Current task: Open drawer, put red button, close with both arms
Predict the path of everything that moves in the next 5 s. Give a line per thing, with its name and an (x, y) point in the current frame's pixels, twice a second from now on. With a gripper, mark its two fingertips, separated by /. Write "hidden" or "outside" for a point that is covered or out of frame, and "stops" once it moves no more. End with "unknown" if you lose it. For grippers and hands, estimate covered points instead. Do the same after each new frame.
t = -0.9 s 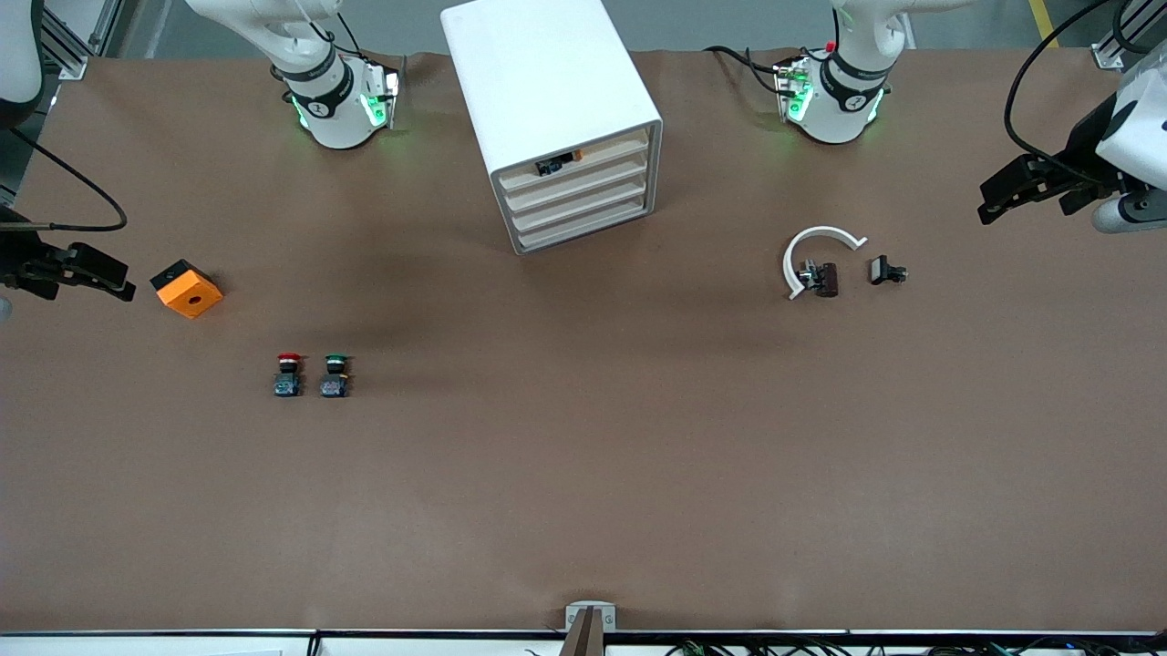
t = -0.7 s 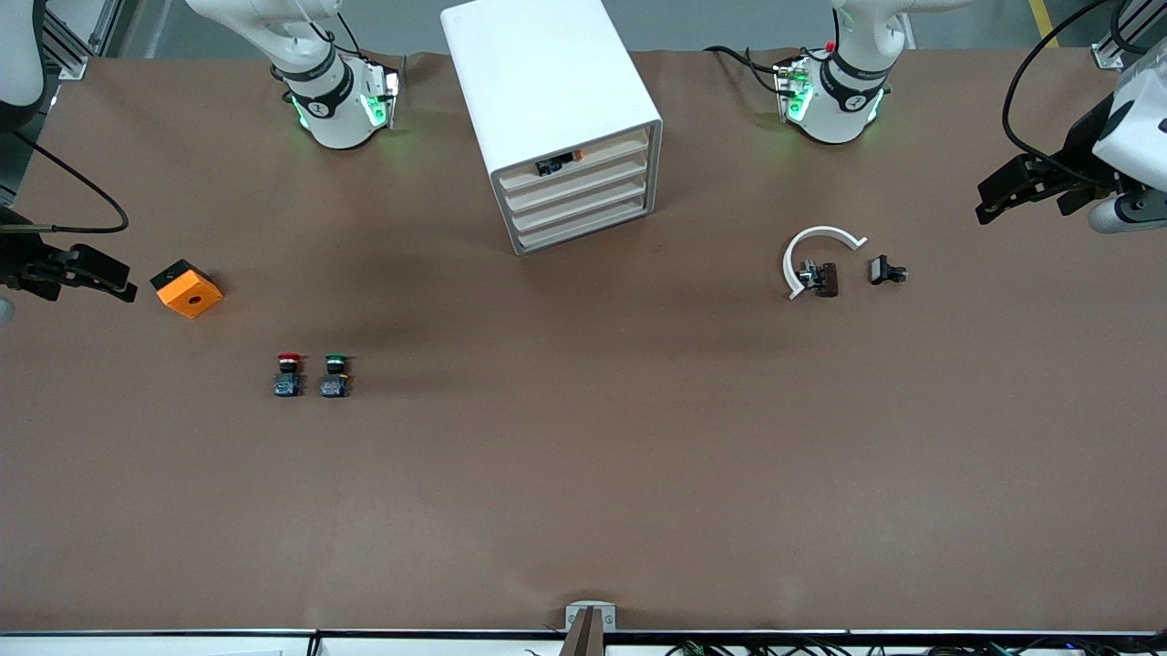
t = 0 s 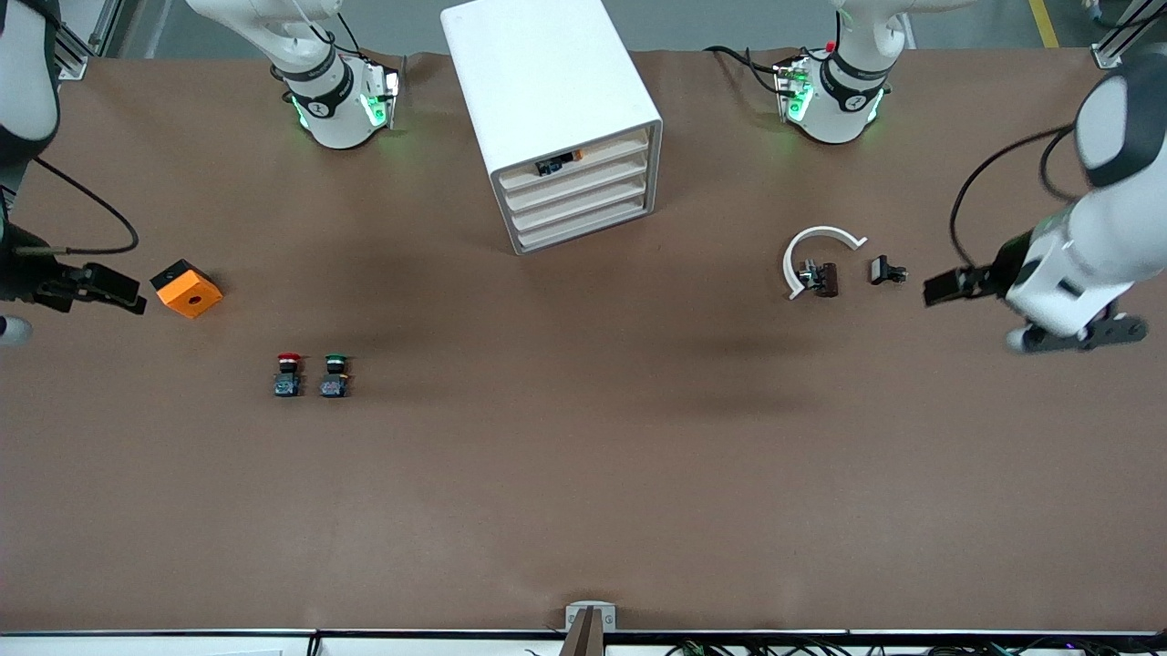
red push button: (288, 375) (288, 375) (288, 375) (288, 375) (288, 375) (288, 375) (287, 375) (275, 368) (263, 330) (371, 264) (521, 232)
white cabinet drawer: (560, 138) (560, 138) (560, 138) (560, 138) (560, 138) (560, 138) (562, 145) (584, 187) (598, 218) stops
robot's left gripper: (926, 303)/(990, 294) (832, 355)/(876, 321) (699, 326)/(725, 281) (613, 271)/(622, 225) (587, 228)/(589, 190) (579, 197)/(580, 169) (580, 182)/(580, 176) (604, 234)/(604, 229) (621, 271)/(622, 262) (659, 341)/(663, 296) (741, 395)/(750, 337)
robot's right gripper: (73, 308)/(142, 309) (130, 362)/(190, 365) (195, 385)/(249, 384) (223, 392)/(274, 391) (246, 389)/(295, 387) (259, 386)/(304, 383) (274, 386)/(294, 385) (267, 389)/(288, 387) (236, 341)/(260, 341) (350, 269)/(373, 279) (506, 223)/(523, 241)

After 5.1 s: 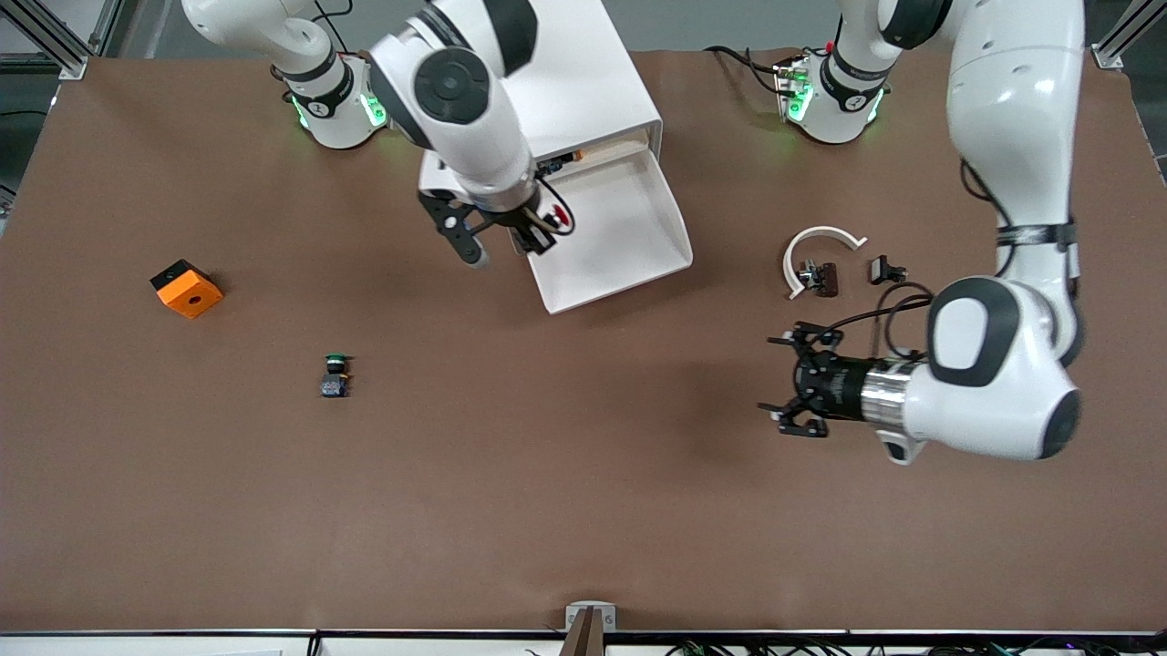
red push button: (545, 228) (590, 264) (597, 267) (598, 268) (598, 268) (579, 223) (563, 187) stops
white cabinet drawer: (598, 224) (598, 224) (598, 224) (598, 224) (598, 224) (579, 179) (563, 145) stops
robot's left gripper: (758, 402)/(767, 342) (772, 386)/(809, 341) (707, 345)/(760, 325) (660, 340)/(709, 324) (620, 300)/(667, 288) (581, 254)/(627, 243) (562, 219)/(607, 208) (558, 210)/(603, 199) (621, 307)/(667, 286) (781, 378)/(830, 347) (877, 322)/(939, 297)
robot's right gripper: (523, 227)/(538, 245) (573, 260)/(584, 279) (584, 257)/(598, 281) (524, 194)/(557, 240) (295, 198)/(350, 230) (143, 236)/(205, 245) (112, 256)/(177, 258) (90, 246)/(159, 244) (59, 239)/(134, 236) (52, 239)/(128, 236) (43, 237)/(121, 235)

